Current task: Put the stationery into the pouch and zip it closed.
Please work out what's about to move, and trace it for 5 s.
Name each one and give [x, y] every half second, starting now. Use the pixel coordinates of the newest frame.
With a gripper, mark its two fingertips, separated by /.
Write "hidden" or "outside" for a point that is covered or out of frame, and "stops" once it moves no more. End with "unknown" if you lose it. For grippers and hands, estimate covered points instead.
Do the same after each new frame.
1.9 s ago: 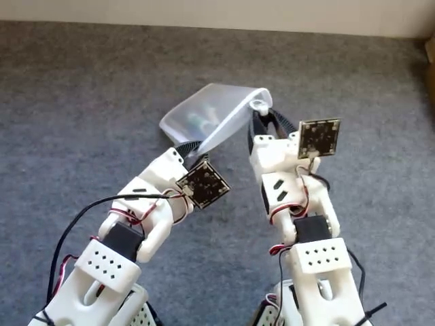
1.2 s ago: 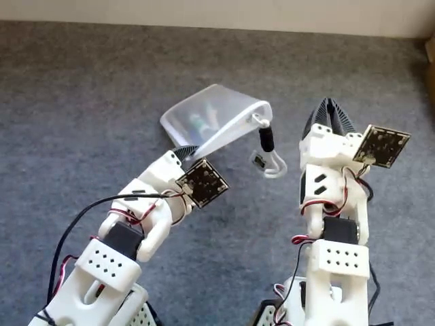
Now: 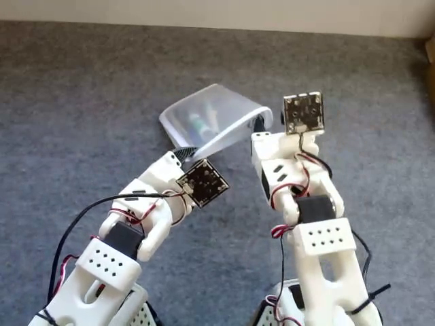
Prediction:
right gripper: [259, 115]/[283, 112] [270, 113]/[275, 112] [285, 115]/[292, 113] [262, 126]/[276, 124] [258, 125]/[273, 123] [266, 121]/[278, 119] [280, 106]/[291, 105] [343, 104]/[348, 103] [325, 106]/[330, 105] [285, 109]/[291, 108] [278, 107]/[284, 106]

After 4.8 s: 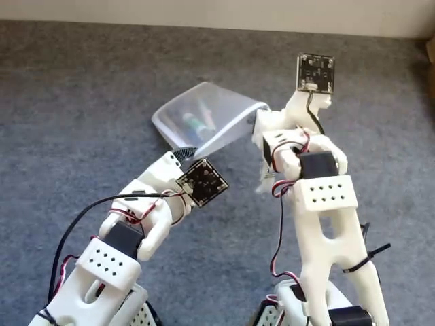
right gripper: [261, 111]/[268, 109] [303, 102]/[309, 101] [308, 99]/[315, 98] [262, 112]/[280, 110] [256, 118]/[277, 116] [260, 122]/[283, 121] [264, 126]/[289, 125] [259, 131]/[276, 129] [266, 123]/[276, 121] [292, 96]/[296, 94] [300, 104]/[316, 106]

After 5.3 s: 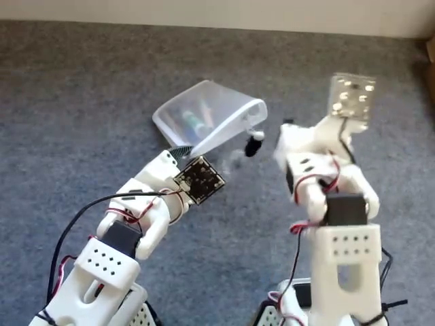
translucent zipper pouch: [209, 116] [209, 116] [211, 116] [213, 117] [220, 121] [242, 136] [253, 144] stops
left gripper: [192, 145]/[196, 151] [192, 145]/[196, 151] [196, 145]/[199, 151] [199, 145]/[203, 151] [200, 145]/[203, 150] [192, 145]/[195, 149] [187, 147]/[190, 150] [178, 154]/[182, 156] [142, 172]/[146, 174] [137, 193]/[141, 195] [126, 212]/[130, 214]
right gripper: [287, 120]/[315, 125] [250, 129]/[277, 127] [254, 125]/[275, 123] [266, 120]/[278, 118] [278, 118]/[287, 117] [293, 127]/[311, 128] [293, 139]/[314, 139] [280, 168]/[299, 164] [273, 183]/[287, 180] [268, 198]/[273, 197] [269, 210]/[273, 208]

